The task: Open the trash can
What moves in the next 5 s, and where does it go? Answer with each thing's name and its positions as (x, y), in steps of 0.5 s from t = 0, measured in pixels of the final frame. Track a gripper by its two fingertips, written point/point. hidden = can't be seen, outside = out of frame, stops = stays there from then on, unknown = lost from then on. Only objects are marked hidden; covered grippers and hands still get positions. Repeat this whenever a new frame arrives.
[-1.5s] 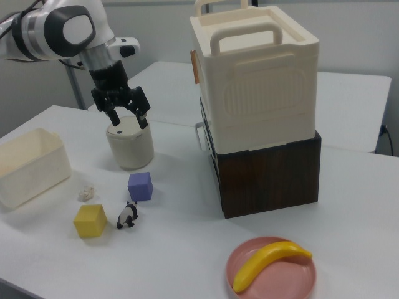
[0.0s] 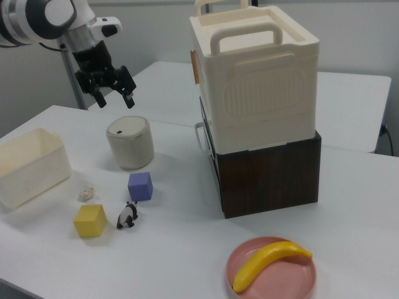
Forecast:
gripper: (131, 106)/(105, 106) (128, 110)/(102, 110) (128, 113)/(102, 113) (128, 116)/(102, 116) (128, 120)/(102, 120) (126, 119)/(102, 119) (118, 119)/(116, 119) (119, 111)/(119, 111) (129, 110)/(129, 110) (126, 121)/(126, 121) (115, 119)/(115, 119)

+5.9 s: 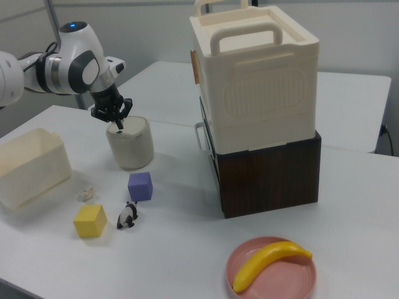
small cream trash can lid: (127, 126) (127, 126) (127, 126) (127, 126) (127, 126) (127, 125) (128, 117) (130, 106) stops
gripper: (121, 127)/(121, 128) (118, 127)/(118, 127) (120, 124)/(119, 124) (120, 128)/(120, 128) (121, 130)/(121, 130) (121, 130)/(121, 130) (121, 112)/(121, 112) (124, 83)/(124, 83) (122, 88)/(122, 88) (113, 117)/(113, 117) (95, 109)/(92, 109)

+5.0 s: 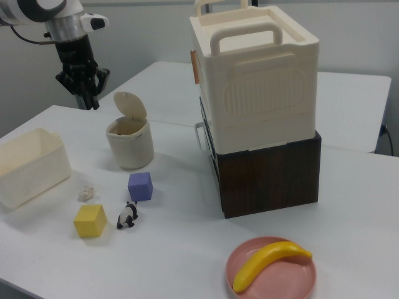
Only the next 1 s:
gripper: (96, 108)/(91, 108) (111, 102)/(86, 102) (120, 103)/(91, 103)

